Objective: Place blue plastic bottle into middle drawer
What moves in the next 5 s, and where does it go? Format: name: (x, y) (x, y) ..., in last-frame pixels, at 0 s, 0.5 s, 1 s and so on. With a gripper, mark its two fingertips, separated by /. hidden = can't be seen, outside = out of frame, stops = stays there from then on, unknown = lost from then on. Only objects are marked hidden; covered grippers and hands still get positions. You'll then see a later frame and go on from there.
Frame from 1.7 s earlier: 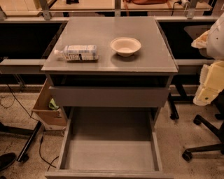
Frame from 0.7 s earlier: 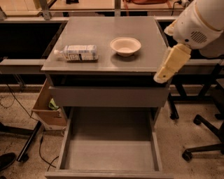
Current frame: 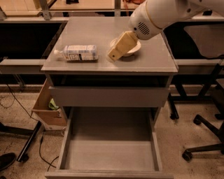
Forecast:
clear plastic bottle with blue-white label: (77, 53) (77, 53) (77, 53) (77, 53) (77, 53) (77, 53) (78, 53) (80, 52) (82, 50) (86, 51) (93, 58)
robot gripper with yellow fingers: (109, 59)/(123, 31) (103, 59)/(116, 32) (91, 58)/(103, 35) (78, 58)/(87, 39) (64, 57)/(71, 43) (69, 57)/(76, 45) (74, 57)/(80, 47) (77, 56)/(82, 46) (80, 54)/(85, 43) (85, 55)/(89, 43) (93, 63)/(95, 49)

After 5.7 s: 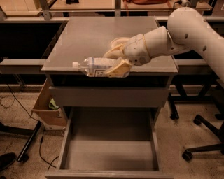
clear plastic bottle with blue-white label: (102, 67) (102, 69) (101, 71) (97, 81) (89, 103) (78, 116) (74, 122) (73, 123) (77, 128) (84, 134) (88, 136)
robot gripper with yellow fingers: (104, 74)/(104, 58) (104, 75)/(104, 58) (103, 78)/(102, 61) (99, 88)/(99, 71) (91, 110)/(90, 94) (79, 122)/(79, 108) (74, 127)/(75, 114) (74, 129)/(75, 116) (77, 133)/(79, 121) (83, 138)/(86, 128) (86, 140)/(90, 131)

